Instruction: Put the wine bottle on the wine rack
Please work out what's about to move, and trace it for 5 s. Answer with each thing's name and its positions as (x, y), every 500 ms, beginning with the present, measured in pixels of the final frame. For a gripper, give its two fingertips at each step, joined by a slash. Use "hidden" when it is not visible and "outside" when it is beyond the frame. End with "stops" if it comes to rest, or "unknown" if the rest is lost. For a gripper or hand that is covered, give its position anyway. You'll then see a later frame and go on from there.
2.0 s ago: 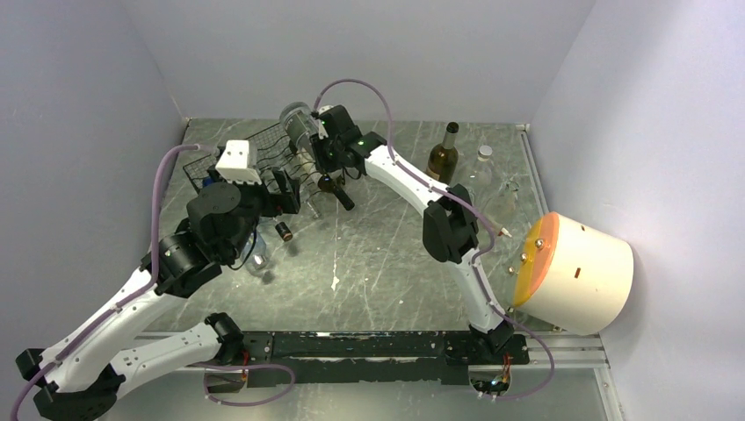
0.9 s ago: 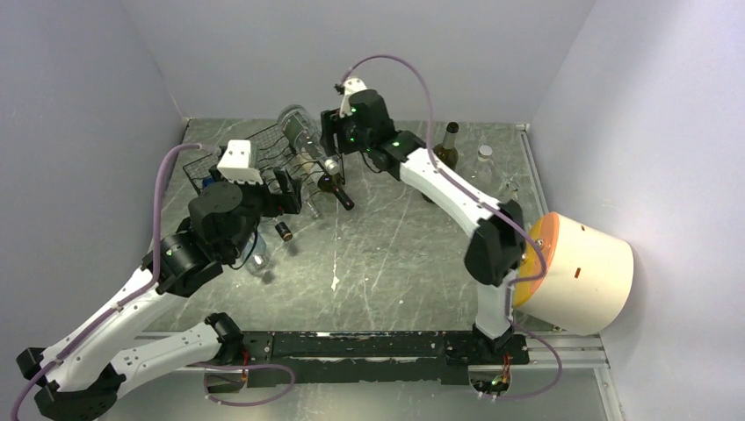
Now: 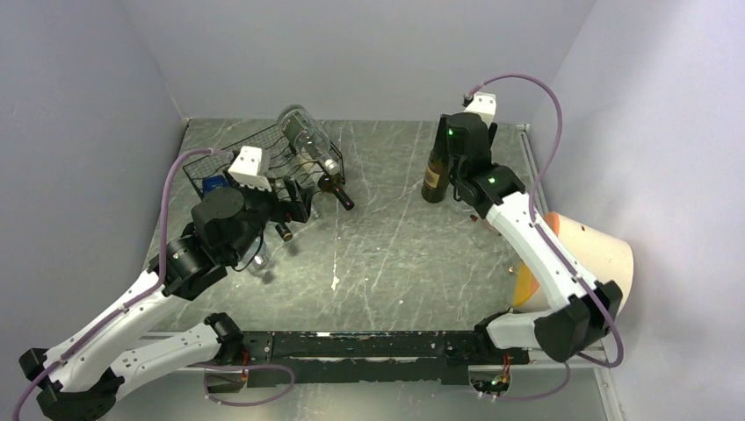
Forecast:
dark green wine bottle: (440, 166) (440, 166) (424, 183) (408, 200) (392, 213) (383, 218) (382, 216) (383, 193) (385, 169) (380, 171) (378, 175)
robot's left gripper: (274, 179)/(312, 185) (277, 179)/(314, 187) (286, 180)/(322, 189) (330, 205)/(358, 221) (363, 221)/(382, 242) (366, 225)/(382, 249) (371, 229)/(381, 253) (366, 195)/(376, 226) (364, 146)/(370, 177) (378, 149)/(371, 171) (382, 156)/(371, 174)
robot's right gripper: (445, 141)/(471, 145) (439, 133)/(460, 136) (439, 136)/(449, 136) (427, 158)/(437, 158) (408, 176)/(416, 174) (396, 183)/(402, 180) (395, 190)/(401, 184) (408, 181)/(426, 167) (417, 178)/(438, 163) (427, 187)/(450, 169) (420, 223)/(439, 204)

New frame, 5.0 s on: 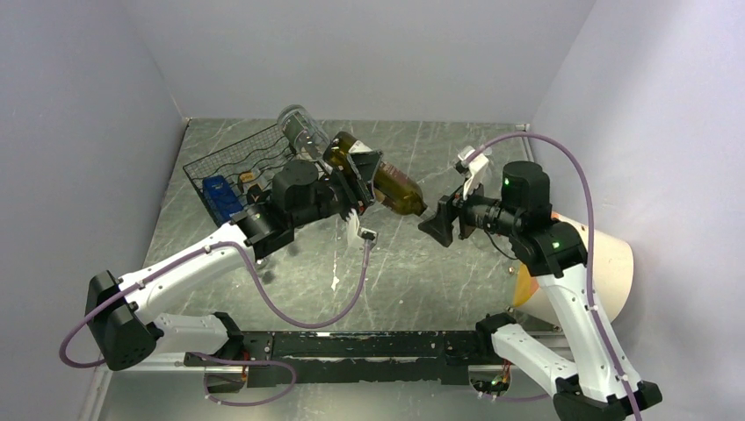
dark green wine bottle: (378, 176) (377, 176) (373, 174) (393, 155) (405, 136) (351, 154) (289, 158) (280, 152) (281, 159) stops
robot's left gripper: (382, 156)/(371, 174) (386, 157)/(373, 173) (383, 155)/(370, 171) (375, 140)/(369, 164) (342, 111)/(365, 149) (293, 132)/(334, 152) (234, 134)/(280, 150) (233, 142)/(279, 157) (237, 145)/(282, 159) stops
robot's right gripper: (419, 224)/(438, 206) (407, 226)/(420, 214) (397, 232)/(403, 225) (403, 216)/(411, 211) (404, 196)/(413, 193) (366, 211)/(374, 208) (306, 214)/(315, 210) (297, 203)/(305, 198) (301, 207)/(309, 202) (302, 203)/(312, 198) (293, 194)/(311, 185)

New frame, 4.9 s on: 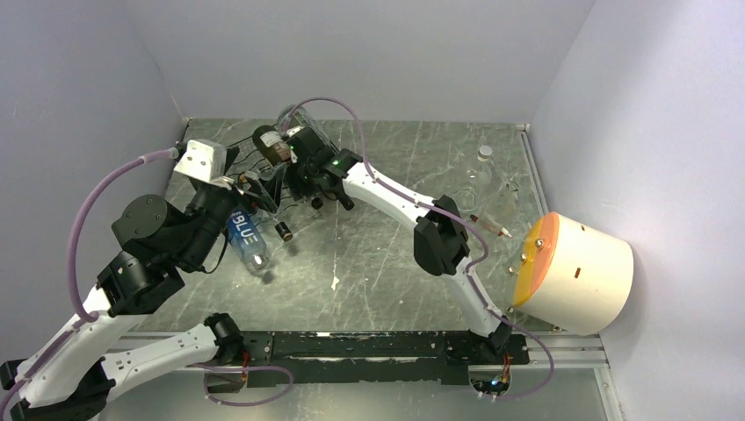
slim clear glass bottle: (498, 212) (498, 212) (498, 212) (498, 212) (498, 212) (495, 210) (470, 207) (425, 208) (404, 209) (399, 209) (401, 201)
robot's left gripper: (242, 147)/(286, 162) (242, 147)/(287, 162) (258, 164)/(300, 180) (278, 174)/(316, 189) (284, 174)/(321, 191) (288, 175)/(325, 192) (317, 184)/(348, 205) (365, 210)/(387, 235) (374, 218)/(393, 243) (379, 224)/(390, 243) (365, 199)/(373, 223)
robot's right gripper: (293, 194)/(310, 185) (306, 182)/(327, 173) (403, 158)/(429, 158) (474, 155)/(507, 163) (504, 175)/(533, 187) (504, 190)/(514, 195) (473, 183)/(483, 186) (432, 180)/(440, 180) (417, 186)/(422, 183) (415, 188)/(419, 184) (426, 174)/(445, 165)

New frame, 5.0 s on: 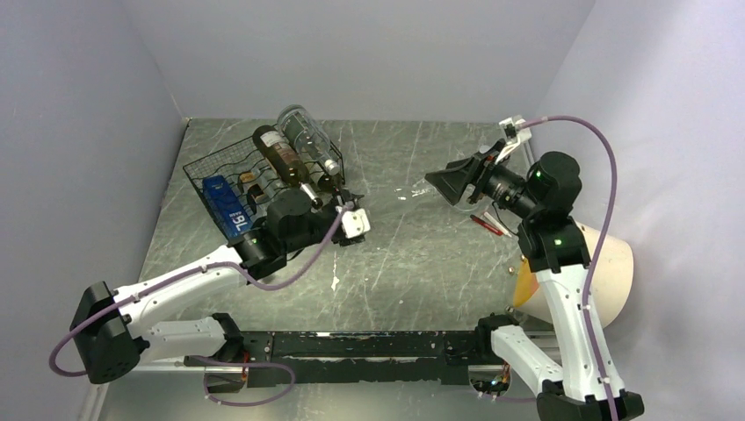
slim clear glass bottle: (402, 200) (400, 195) (397, 184) (400, 172) (404, 167) (408, 161) (412, 151) (382, 161) (305, 159) (266, 166) (257, 175)
robot's left gripper: (364, 198)/(372, 222) (373, 178)/(375, 200) (396, 162)/(390, 180) (403, 164)/(393, 179) (404, 161)/(393, 177) (402, 156)/(389, 187) (382, 159)/(390, 197) (345, 161)/(373, 187) (259, 129)/(302, 149) (247, 137)/(290, 157) (239, 143)/(283, 160)
robot's right gripper: (428, 173)/(447, 164) (431, 174)/(453, 166) (424, 197)/(442, 183) (416, 205)/(431, 193) (405, 210)/(417, 199) (406, 205)/(420, 197) (412, 188)/(429, 184) (394, 195)/(411, 192) (313, 196)/(332, 190) (258, 194)/(279, 188) (250, 203)/(270, 196)

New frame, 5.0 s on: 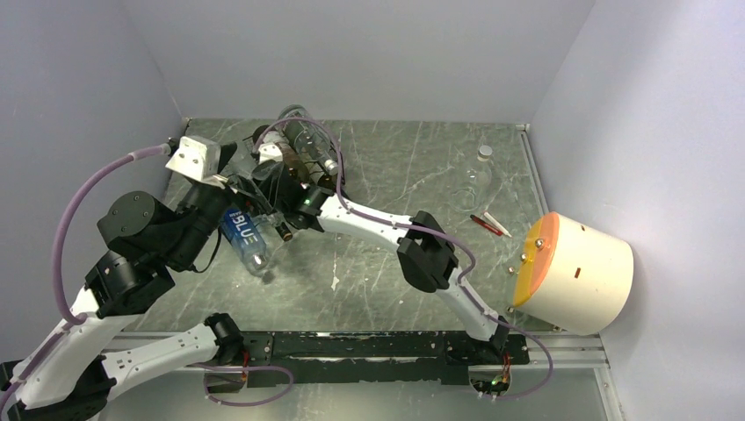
clear bottle with silver cap: (476, 179) (476, 179) (476, 179) (476, 179) (476, 179) (476, 179) hidden (476, 179) (476, 179) (470, 180) (461, 182)
robot's left gripper: (240, 143)/(283, 161) (241, 145)/(285, 163) (245, 145)/(289, 162) (245, 145)/(289, 162) (239, 145)/(283, 162) (248, 155)/(290, 172) (274, 161)/(313, 179) (284, 165)/(322, 183) stops
robot's right gripper: (249, 202)/(269, 195) (244, 200)/(264, 192) (249, 199)/(268, 191) (246, 195)/(270, 185) (260, 180)/(286, 170) (370, 144)/(400, 144) (464, 141)/(495, 151) (471, 155)/(497, 163) (469, 161)/(487, 165) (472, 162)/(487, 165) (469, 159)/(480, 161)

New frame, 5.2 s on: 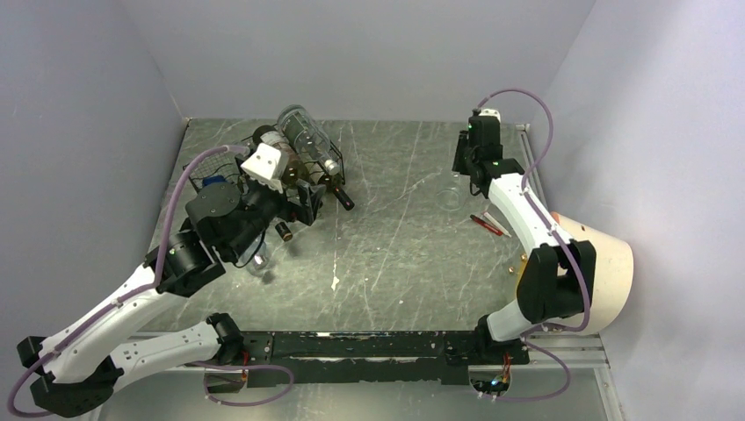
clear bottle with silver cap: (458, 183) (430, 184) (412, 186) (404, 201) (394, 210) (382, 210) (386, 203) (390, 199) stops
robot's left gripper: (287, 167)/(324, 185) (294, 169)/(331, 186) (298, 170)/(334, 187) stops
robot's right gripper: (458, 161)/(469, 163) (418, 161)/(429, 162) (404, 167)/(415, 166) (402, 194)/(413, 194) (401, 244)/(410, 244) (403, 252)/(403, 252) (394, 235)/(418, 230) (398, 238)/(418, 231) (393, 239)/(412, 232) (399, 234)/(409, 231) (403, 234)/(413, 231)

